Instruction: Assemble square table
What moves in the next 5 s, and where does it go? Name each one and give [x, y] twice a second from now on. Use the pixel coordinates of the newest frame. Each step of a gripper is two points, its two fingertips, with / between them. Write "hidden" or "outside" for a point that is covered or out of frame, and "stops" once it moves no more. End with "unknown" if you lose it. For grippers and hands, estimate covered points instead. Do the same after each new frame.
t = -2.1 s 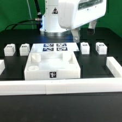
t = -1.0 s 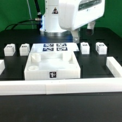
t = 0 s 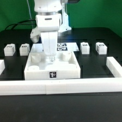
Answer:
white square tabletop: [52, 65] [52, 66] [51, 67] [55, 68] [75, 70] [85, 71] [89, 71] stops
gripper: [52, 61]/[52, 53] [52, 62]/[52, 57] [52, 60]/[52, 59] [52, 60]/[52, 59] [71, 63]/[71, 62] [82, 63]/[82, 62] [83, 63]/[83, 62] [84, 67]/[82, 58] [84, 67]/[82, 58] [89, 52]/[90, 44] [97, 50]/[107, 44]

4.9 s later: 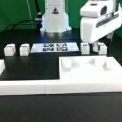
white table leg: [101, 48] [101, 48] [101, 48] [101, 48] [101, 48] [101, 48] [101, 48] [101, 42] [101, 31] [100, 32] [101, 33]
gripper: [98, 50]/[108, 44] [97, 49]/[111, 44] [95, 47]/[110, 44] [97, 47]/[113, 45] [95, 47]/[111, 46] [96, 48]/[108, 48] [98, 48]/[105, 48] [97, 41]/[104, 40] [97, 31]/[104, 29] [94, 29]/[102, 27] [96, 33]/[105, 32]

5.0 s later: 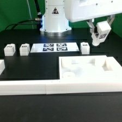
white table leg: [101, 33] [112, 39] [111, 47] [114, 53] [113, 57] [112, 59] [112, 62] stops
gripper: [96, 33]/[105, 32] [106, 37]/[117, 35] [104, 42]/[114, 40] [108, 51]/[118, 50] [107, 54]/[116, 52] [106, 57]/[116, 56] [106, 59]/[115, 58] [102, 60]/[119, 57] [100, 60]/[121, 57] [98, 54]/[120, 50] [104, 61]/outside

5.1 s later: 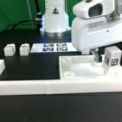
gripper: [102, 62]/outside [100, 59]/[119, 55] [105, 58]/[116, 57] [108, 57]/[118, 59] [110, 56]/[117, 60] [112, 55]/[121, 61] [104, 55]/outside [102, 59]/outside [107, 59]/[119, 59] [107, 58]/[114, 60] [103, 58]/[117, 60]

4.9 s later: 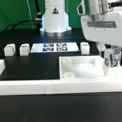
gripper: [106, 58]/[114, 61] [99, 58]/outside [99, 60]/outside [106, 59]/[117, 58] [108, 58]/[116, 60] [109, 57]/[116, 60] [101, 58]/outside [100, 59]/outside [106, 58]/[117, 57] [106, 57]/[115, 59] [108, 57]/[115, 60]

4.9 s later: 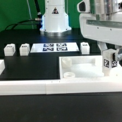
white table leg: [110, 63] [113, 64] [110, 63] [110, 63] [110, 63] [110, 63] [110, 63] [112, 64] [111, 64] stops
gripper: [108, 57]/[115, 59] [116, 57]/[115, 60] [113, 55]/[121, 59] [108, 55]/outside [96, 58]/[121, 59] [103, 58]/[114, 59] [105, 58]/[113, 60] [108, 57]/[110, 61] [109, 57]/[107, 60] [106, 53]/[117, 60] [118, 36]/outside

